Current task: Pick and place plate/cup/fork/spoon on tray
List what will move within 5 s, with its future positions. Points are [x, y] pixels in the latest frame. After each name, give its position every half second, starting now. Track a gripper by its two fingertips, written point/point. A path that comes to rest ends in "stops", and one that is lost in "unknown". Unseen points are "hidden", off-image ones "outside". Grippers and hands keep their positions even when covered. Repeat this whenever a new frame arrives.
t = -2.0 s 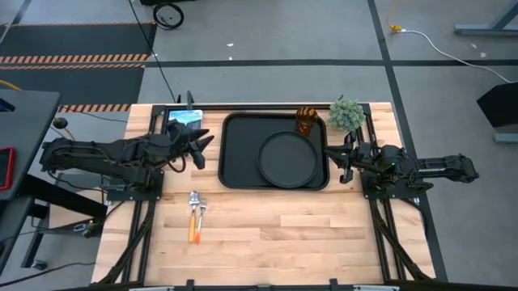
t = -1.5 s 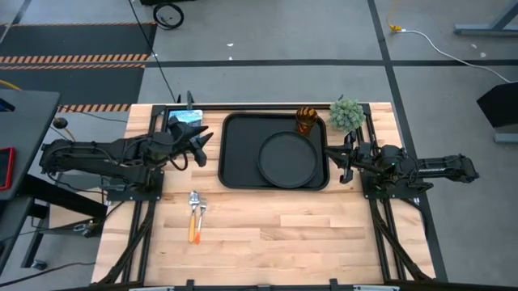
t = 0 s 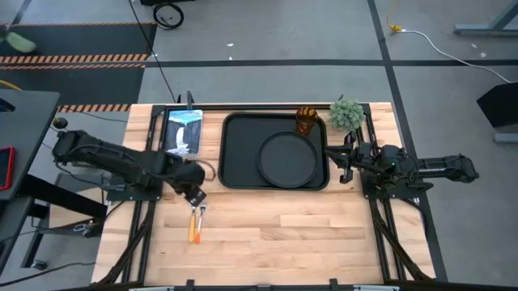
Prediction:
fork with orange handle: [201, 221] [201, 221] [201, 221] [201, 221] [201, 221] [201, 220] [210, 203] [230, 169] [245, 150] [245, 157] [245, 162]
robot's left gripper: [193, 192]/[197, 197] [194, 212]/[200, 216] [200, 214]/[207, 217] [198, 218]/[205, 220] [201, 222]/[207, 224] [204, 223]/[204, 223] [211, 208]/[211, 208] [233, 168]/[233, 168] [246, 150]/[247, 151] [246, 163]/[247, 163] [243, 163]/[248, 163]

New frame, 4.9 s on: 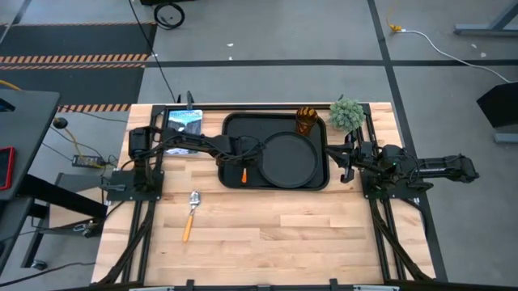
spoon with yellow-orange handle: [191, 216] [191, 216] [191, 216] [191, 216] [191, 216] [191, 216] [191, 216] [192, 212] [194, 205] [200, 192] [220, 166]
robot's left gripper: [244, 162]/[247, 162] [232, 183]/[236, 185] [196, 203]/[198, 206] [191, 210]/[192, 210] [187, 214]/[194, 218] [188, 217]/[194, 219] [189, 218]/[194, 221] [191, 219]/[193, 220] [192, 213]/[195, 214] [201, 198]/[204, 198] [229, 165]/[232, 165]

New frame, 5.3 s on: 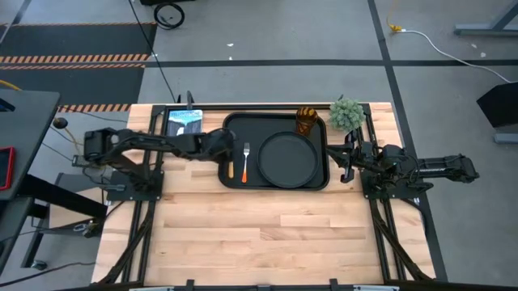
robot's left gripper: [231, 155]/[234, 155] [238, 161]/[240, 161] [234, 163]/[237, 163] [232, 162]/[238, 163] [245, 159]/[249, 164] [252, 161]/[254, 166] [258, 153]/[262, 157] [255, 159]/[257, 167] [217, 159]/[218, 167] [204, 160]/[205, 167] [201, 163]/[201, 170]

